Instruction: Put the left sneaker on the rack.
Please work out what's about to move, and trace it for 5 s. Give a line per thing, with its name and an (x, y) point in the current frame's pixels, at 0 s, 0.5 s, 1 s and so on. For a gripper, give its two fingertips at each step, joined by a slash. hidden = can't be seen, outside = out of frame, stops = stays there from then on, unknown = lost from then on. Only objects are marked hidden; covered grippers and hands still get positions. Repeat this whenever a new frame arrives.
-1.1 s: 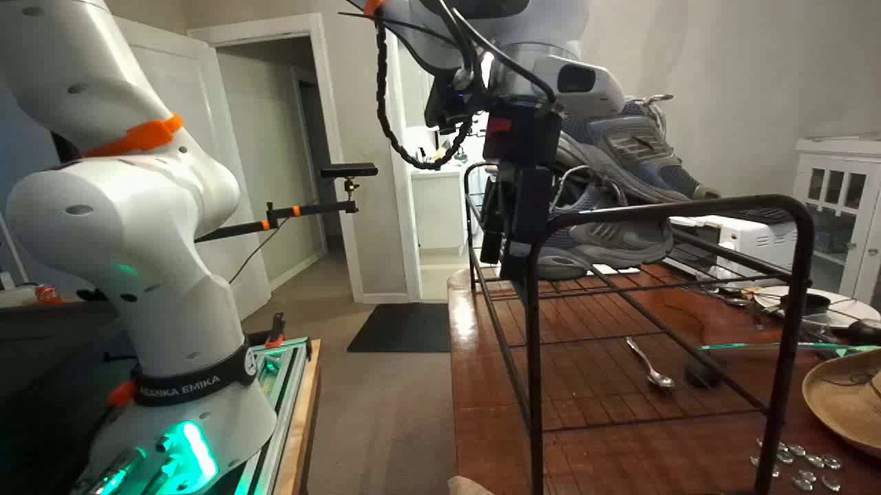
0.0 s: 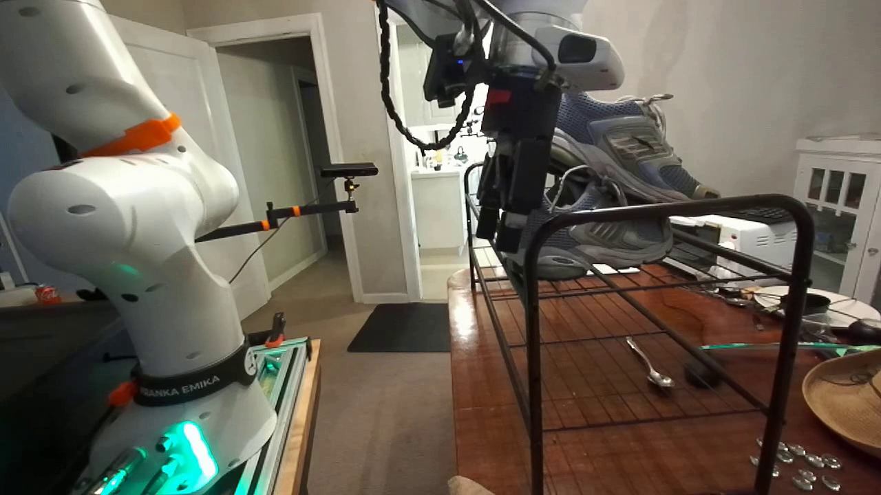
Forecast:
blue and grey sneaker: (618, 148) (618, 148) (618, 148) (618, 148) (618, 148) (618, 148) (618, 148) (618, 148) (615, 151) (610, 155) (594, 153)
gripper: (506, 254)/(485, 242) (489, 238)/(466, 229) (510, 205)/(482, 203) (523, 175)/(495, 175) (519, 166)/(495, 160) (540, 145)/(509, 143) (566, 127)/(527, 129) (587, 122)/(543, 127) (592, 136)/(552, 140) (585, 140)/(549, 142) (572, 137)/(538, 139)

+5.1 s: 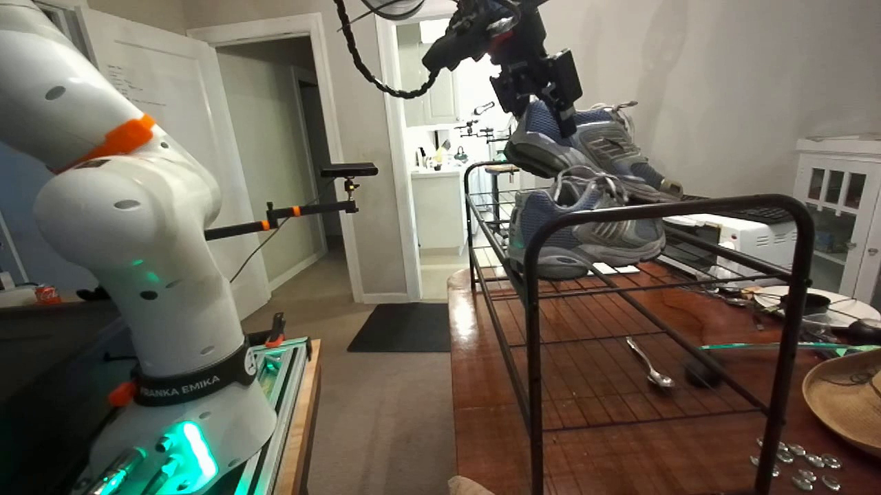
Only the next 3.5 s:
blue and grey sneaker: (589, 153) (566, 152) (531, 164) (520, 179) (516, 197) (522, 206) stops
gripper: (568, 136)/(535, 138) (555, 139)/(523, 138) (533, 156)/(503, 151) (519, 179)/(489, 172) (511, 201)/(482, 192) (522, 208)/(492, 202) (529, 203)/(493, 197) (528, 189)/(494, 181)

